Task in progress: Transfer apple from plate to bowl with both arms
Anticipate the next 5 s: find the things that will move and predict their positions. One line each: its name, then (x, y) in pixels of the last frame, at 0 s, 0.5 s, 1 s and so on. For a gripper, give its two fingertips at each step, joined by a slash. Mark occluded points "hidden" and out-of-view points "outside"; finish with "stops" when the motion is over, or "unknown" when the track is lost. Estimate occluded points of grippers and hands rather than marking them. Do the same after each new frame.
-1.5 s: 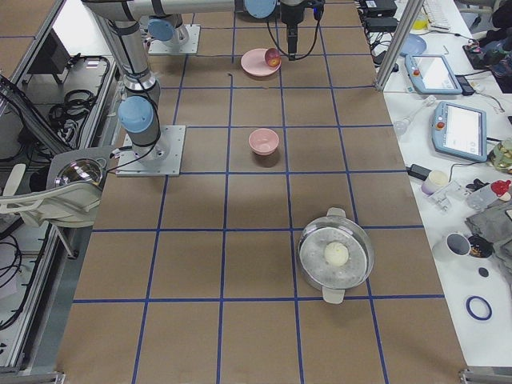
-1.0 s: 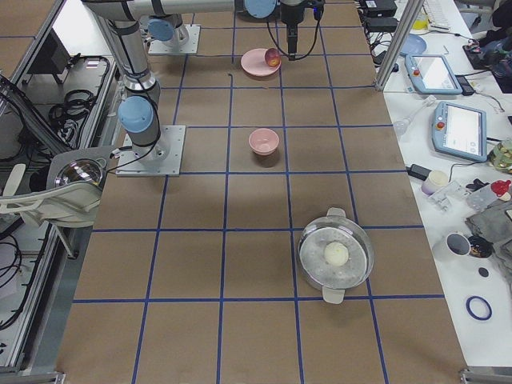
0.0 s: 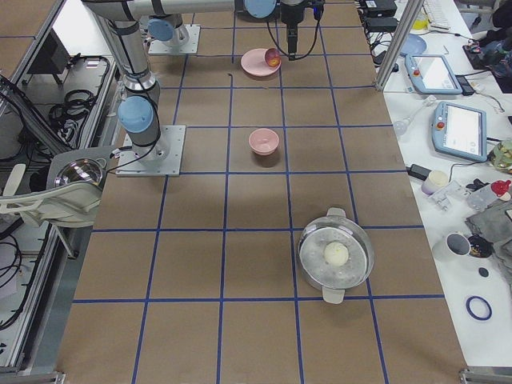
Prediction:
small pink bowl: (263, 142) (263, 142) (263, 142) (263, 142) (263, 142) (263, 142) (263, 142) (264, 139) (267, 128) (271, 118) (269, 110)
left gripper: outside outside outside outside outside outside outside (276, 37)/(276, 31) (275, 47)/(275, 40) (274, 57)/(274, 49) (274, 60)/(274, 52)
right gripper: (292, 60)/(292, 54) (292, 60)/(292, 54) (292, 61)/(292, 55) (295, 73)/(295, 67) (296, 89)/(297, 81) (284, 129)/(286, 122) (273, 154)/(275, 148) (267, 153)/(268, 147) (270, 142)/(271, 137) (272, 130)/(273, 127) (272, 122)/(273, 119)

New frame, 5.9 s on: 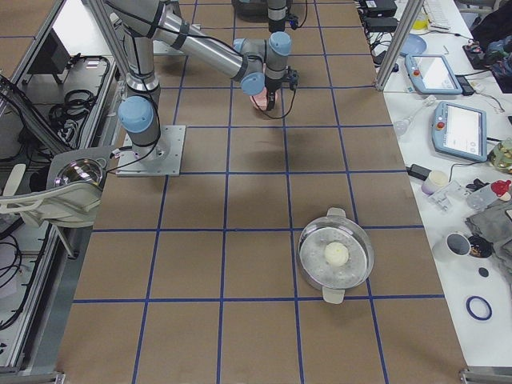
red apple: hidden (276, 63) (273, 71) (270, 81) (267, 91) (265, 95) stops
left gripper: (274, 62)/(274, 54) (278, 67)/(277, 59) (276, 75)/(276, 67) (274, 84)/(273, 77) (270, 94)/(269, 87) (269, 98)/(268, 91) (271, 78)/(271, 70) (274, 47)/(274, 40) outside outside outside
right gripper: (269, 110)/(270, 105) (293, 77)/(295, 71) (293, 65)/(294, 59) (291, 58)/(291, 52) stops

